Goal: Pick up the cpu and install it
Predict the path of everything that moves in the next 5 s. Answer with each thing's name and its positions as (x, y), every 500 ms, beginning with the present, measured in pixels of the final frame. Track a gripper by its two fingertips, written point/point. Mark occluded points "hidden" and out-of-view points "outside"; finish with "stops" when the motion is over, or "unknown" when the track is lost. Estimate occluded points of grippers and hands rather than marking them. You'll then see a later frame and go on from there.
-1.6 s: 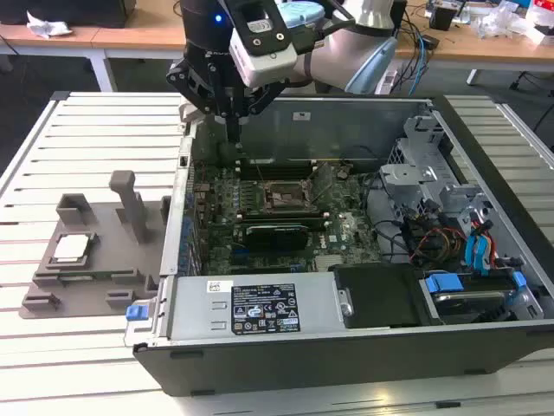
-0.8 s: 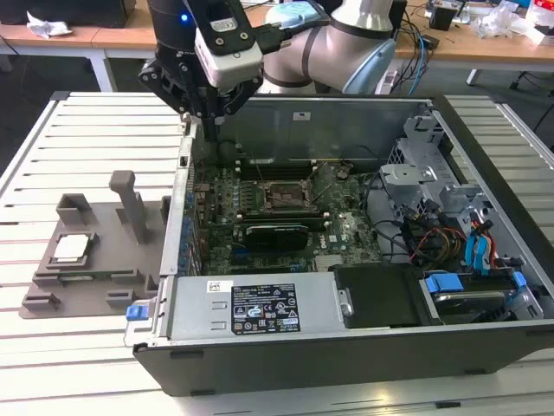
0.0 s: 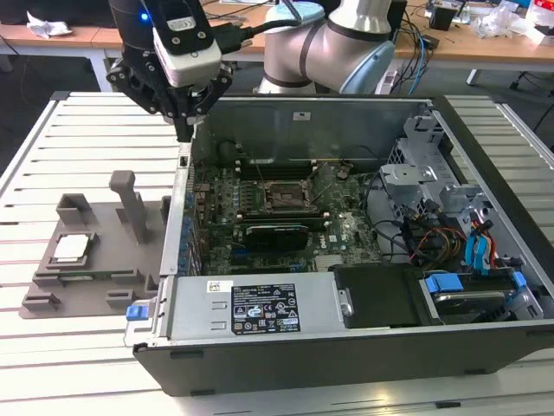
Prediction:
gripper: (187, 141)/(187, 141) (167, 141)/(167, 141) (154, 141)/(154, 141) (141, 141)/(140, 141) (125, 142)/(124, 142) (112, 142)/(112, 142) (102, 142)/(102, 142) (94, 142)/(93, 142) (82, 142)/(82, 142) (69, 143)/(69, 143) (56, 143)/(56, 143)

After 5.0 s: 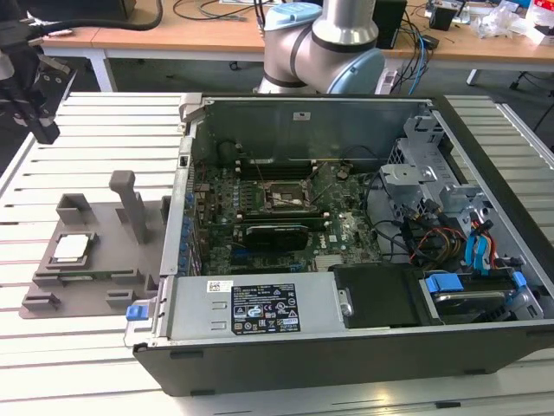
gripper: (56, 143)/(56, 143) (45, 143)/(44, 143) (34, 144)/(34, 144) (31, 144)/(31, 144) (31, 144)/(30, 144) (31, 144)/(30, 144) (40, 144)/(20, 144) (50, 142)/(7, 142) (51, 143)/(8, 142) (53, 147)/(10, 146) (54, 150)/(12, 149)

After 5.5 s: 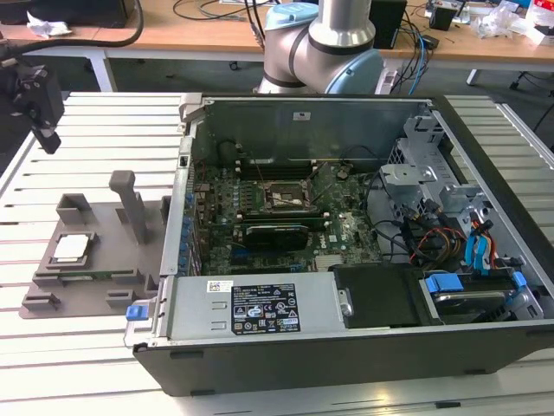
gripper: (56, 152)/(14, 151) (57, 155)/(16, 154) (59, 158)/(18, 157) (61, 161)/(20, 160) (62, 163)/(21, 162) (63, 166)/(23, 165) (64, 168)/(24, 167) (65, 169)/(25, 168) (67, 172)/(27, 171) (68, 174)/(29, 173) (69, 176)/(30, 175)

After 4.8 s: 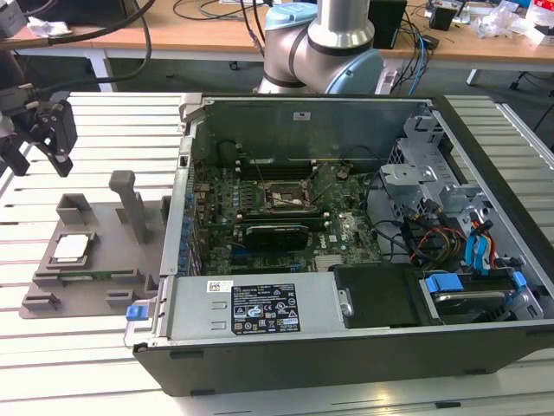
gripper: (69, 175)/(29, 174) (70, 178)/(31, 177) (71, 180)/(33, 179) (73, 182)/(34, 181) (74, 184)/(36, 184) (75, 187)/(37, 186) (76, 189)/(39, 188) (77, 191)/(40, 190) (78, 192)/(41, 191) (79, 194)/(42, 193) (80, 196)/(44, 195)

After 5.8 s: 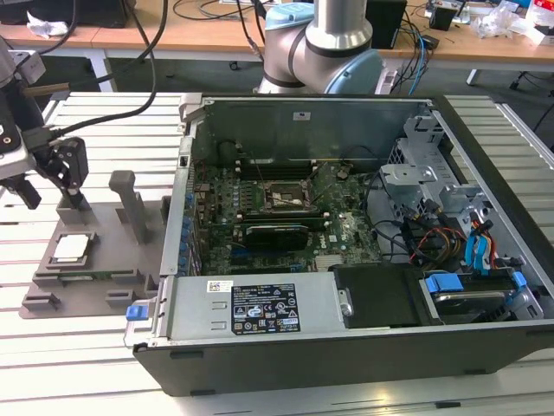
gripper: (79, 207)/(41, 207) (79, 207)/(41, 208) (80, 209)/(42, 210) (81, 212)/(44, 213) (82, 214)/(46, 215) (84, 216)/(47, 217) (85, 218)/(49, 219) (87, 221)/(51, 223) (88, 223)/(53, 225) stops

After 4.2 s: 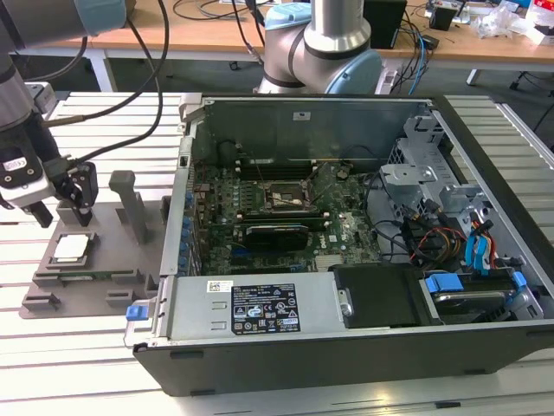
gripper: (89, 224)/(53, 226) (89, 225)/(54, 227) (90, 226)/(55, 228) (91, 228)/(56, 229) (92, 229)/(57, 231) (92, 231)/(58, 232) (93, 232)/(59, 234) (94, 233)/(60, 235) (95, 235)/(61, 237) stops

